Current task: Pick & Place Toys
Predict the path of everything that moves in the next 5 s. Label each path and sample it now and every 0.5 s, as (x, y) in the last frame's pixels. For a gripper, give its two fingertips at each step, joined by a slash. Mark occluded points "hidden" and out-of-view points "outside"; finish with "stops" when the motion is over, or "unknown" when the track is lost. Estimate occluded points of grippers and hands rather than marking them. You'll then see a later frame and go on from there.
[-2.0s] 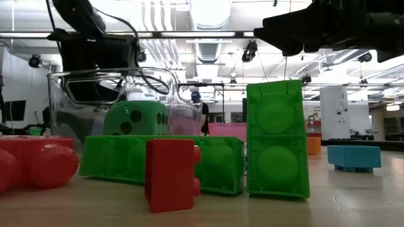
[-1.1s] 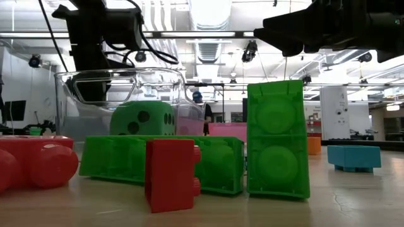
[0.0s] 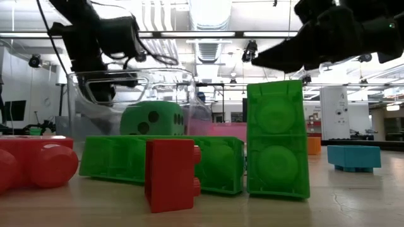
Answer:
teal toy block: (354, 158) (354, 158) (354, 158) (355, 158) (359, 158) (359, 155) (357, 134) (355, 113) hidden (222, 33) hidden
robot's left gripper: (113, 123)/(111, 131) (133, 87)/(134, 87) (130, 89)/(128, 85) stops
robot's right gripper: (258, 58)/(251, 64) (294, 95)/(279, 102) (352, 67)/(320, 90) (364, 115)/(328, 123) (398, 172)/(348, 161) (377, 164)/(336, 154) (376, 162)/(358, 158) (360, 109)/(343, 111) outside (220, 31)/(217, 35) (228, 81)/(230, 80)

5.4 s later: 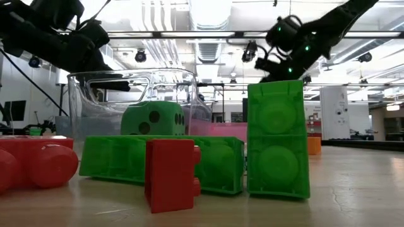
robot's right gripper: (254, 109)/(256, 108) (257, 125)/(261, 122) (250, 109)/(254, 108) (271, 86)/(270, 87) outside outside outside outside outside outside outside

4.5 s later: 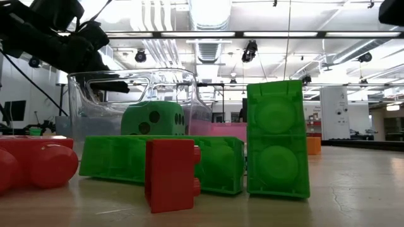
robot's left gripper: (129, 91)/(126, 87) (128, 91)/(125, 89) (128, 92)/(124, 90) (128, 92)/(124, 90) (128, 92)/(124, 91) (128, 92)/(124, 91) (128, 92)/(124, 91) (129, 90)/(125, 87) (129, 57)/(118, 46) (114, 57)/(102, 46) (113, 70)/(102, 61)

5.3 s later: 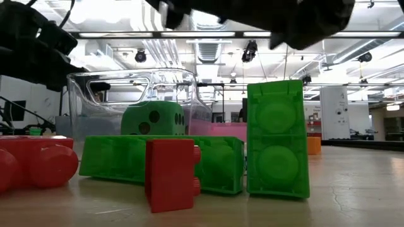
robot's right gripper: outside (197, 5)/(198, 9) (232, 70)/(234, 71) (244, 108)/(247, 108) (254, 120)/(257, 119) (253, 120)/(260, 119) (250, 121)/(261, 120) (240, 103)/(253, 105) (238, 75)/(247, 83) (269, 72)/(271, 87) (343, 57)/(335, 83)

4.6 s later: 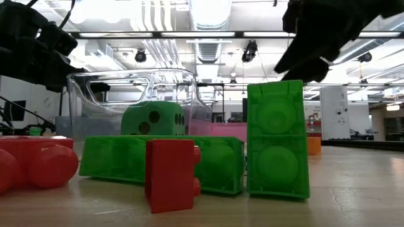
robot's right gripper: (277, 72)/(278, 88) (380, 52)/(362, 82) outside outside outside outside outside outside outside outside/(387, 24) outside

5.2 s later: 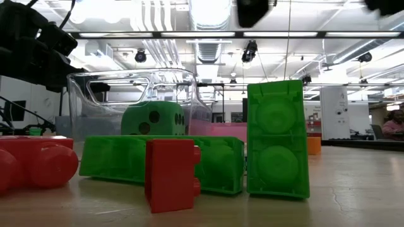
teal toy block: hidden (170, 27) (181, 63) (215, 97) (236, 117) hidden hidden hidden hidden hidden hidden
robot's right gripper: outside (165, 21)/(164, 29) (178, 63)/(180, 67) (210, 99)/(213, 100) (241, 121)/(245, 121) (242, 127)/(248, 126) (240, 125)/(251, 123) (250, 124)/(260, 122) (246, 92)/(254, 97) (270, 118)/(277, 117) (271, 115)/(275, 116)

